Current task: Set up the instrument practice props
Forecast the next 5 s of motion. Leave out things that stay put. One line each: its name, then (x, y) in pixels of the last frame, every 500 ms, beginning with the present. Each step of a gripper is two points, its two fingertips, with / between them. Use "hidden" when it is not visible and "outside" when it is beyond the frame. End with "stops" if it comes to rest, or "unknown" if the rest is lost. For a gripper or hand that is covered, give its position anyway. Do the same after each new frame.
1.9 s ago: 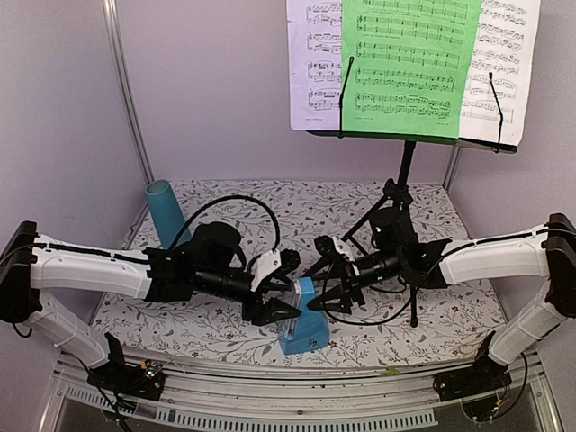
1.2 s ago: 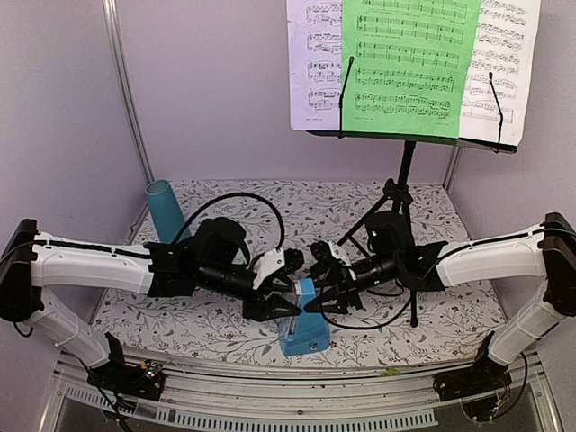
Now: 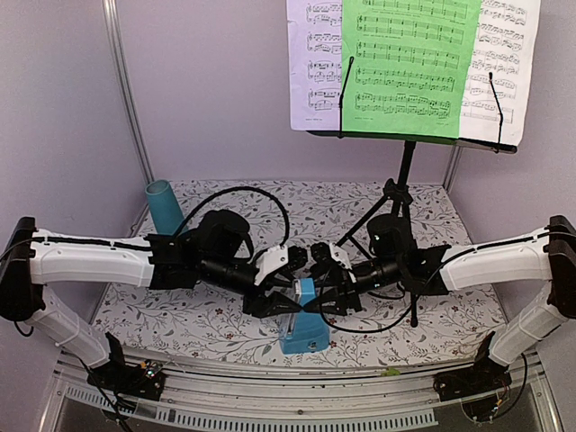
clear plastic metronome cover: (290, 311) (290, 311) (289, 311) (284, 312) (285, 312) (285, 311) (285, 310) (285, 309) (281, 308) stops
robot's left gripper: (298, 286)/(300, 309) (298, 286)/(299, 306) (297, 287)/(298, 306) (293, 288)/(294, 307) (293, 287)/(293, 307) (295, 276)/(296, 302) (294, 282)/(292, 307) (296, 284)/(295, 302) (294, 283)/(293, 301) stops

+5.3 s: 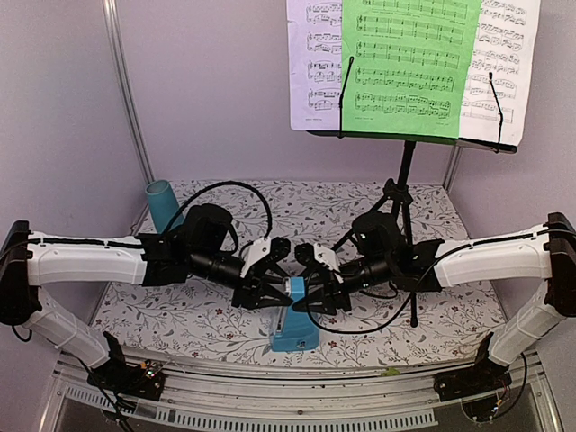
clear plastic metronome cover: (281, 309) (280, 309) (280, 309) (280, 309) (279, 308) (276, 306) (273, 302) (271, 296) (268, 290) (258, 280) (264, 278)
robot's left gripper: (292, 284)/(291, 302) (291, 284)/(291, 302) (292, 280)/(290, 305) (291, 281)/(289, 305) (288, 283)/(286, 302) (284, 282)/(283, 300) (282, 270)/(280, 288) (274, 263)/(274, 282) (263, 257)/(269, 269) (264, 251)/(274, 257) (266, 258)/(278, 263)

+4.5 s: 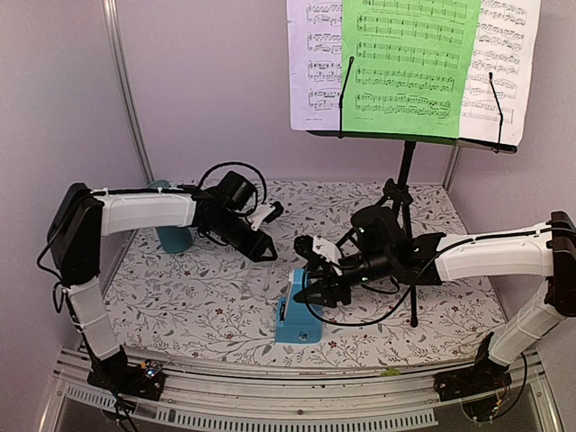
robot's left gripper: (264, 251)/(274, 257) (266, 260)/(278, 265) (265, 255)/(282, 262) (260, 220)/(277, 231) (257, 234)/(265, 255) (268, 253)/(270, 285) (277, 268)/(277, 301) (286, 279)/(285, 311) (291, 280)/(289, 312) stops

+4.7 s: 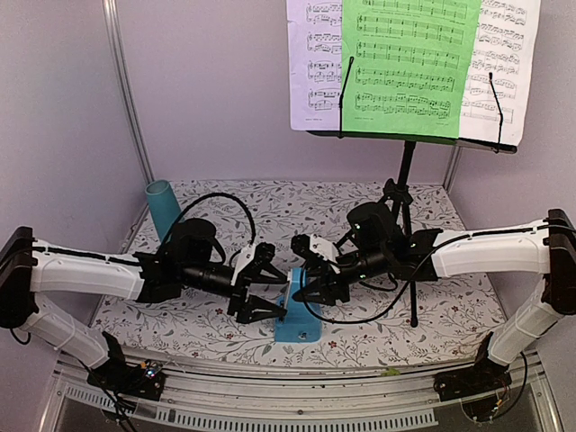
robot's left gripper: (288, 283)/(286, 314) (287, 284)/(285, 315) (285, 286)/(284, 318) (284, 287)/(283, 318) (282, 288)/(281, 321) (286, 301)/(282, 334) (274, 279)/(277, 309) (270, 278)/(275, 306) (276, 289)/(281, 307) (284, 285)/(286, 300) (284, 291)/(286, 304)

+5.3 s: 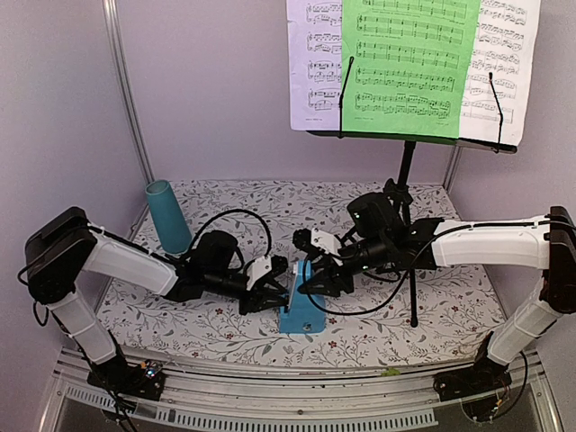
robot's left gripper: (286, 294)/(287, 304) (287, 297)/(287, 301) (284, 290)/(285, 298) (272, 274)/(278, 294) (270, 269)/(277, 293) (262, 253)/(272, 280) (260, 248)/(271, 276) (258, 242)/(271, 275) (253, 232)/(266, 265) (227, 210)/(248, 238) (192, 205)/(222, 221)
robot's right gripper: (301, 291)/(302, 270) (301, 290)/(303, 269) (299, 289)/(300, 269) (297, 289)/(298, 268) (296, 289)/(298, 268) (295, 287)/(297, 267) (298, 291)/(302, 265) (302, 295)/(309, 259) (313, 286)/(321, 247) (348, 269)/(364, 231) (400, 231)/(429, 213)

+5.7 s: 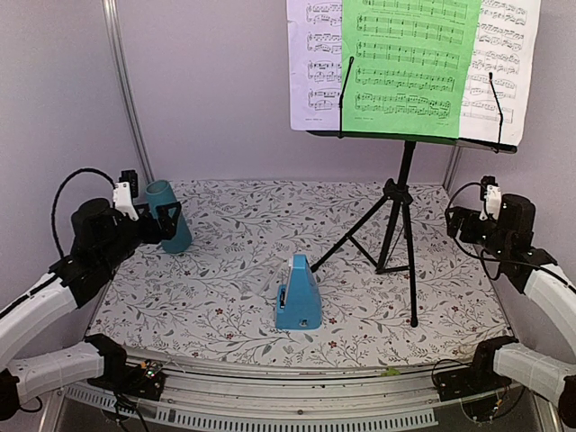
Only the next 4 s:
robot's left gripper: (149, 207)/(180, 205) (130, 221)/(160, 213) (127, 225)/(159, 221) (126, 227)/(157, 224) (135, 220)/(165, 222) stops
robot's right gripper: (448, 211)/(477, 216) (452, 229)/(480, 236) (446, 222)/(474, 226) (443, 221)/(470, 223) (438, 219)/(465, 219) stops

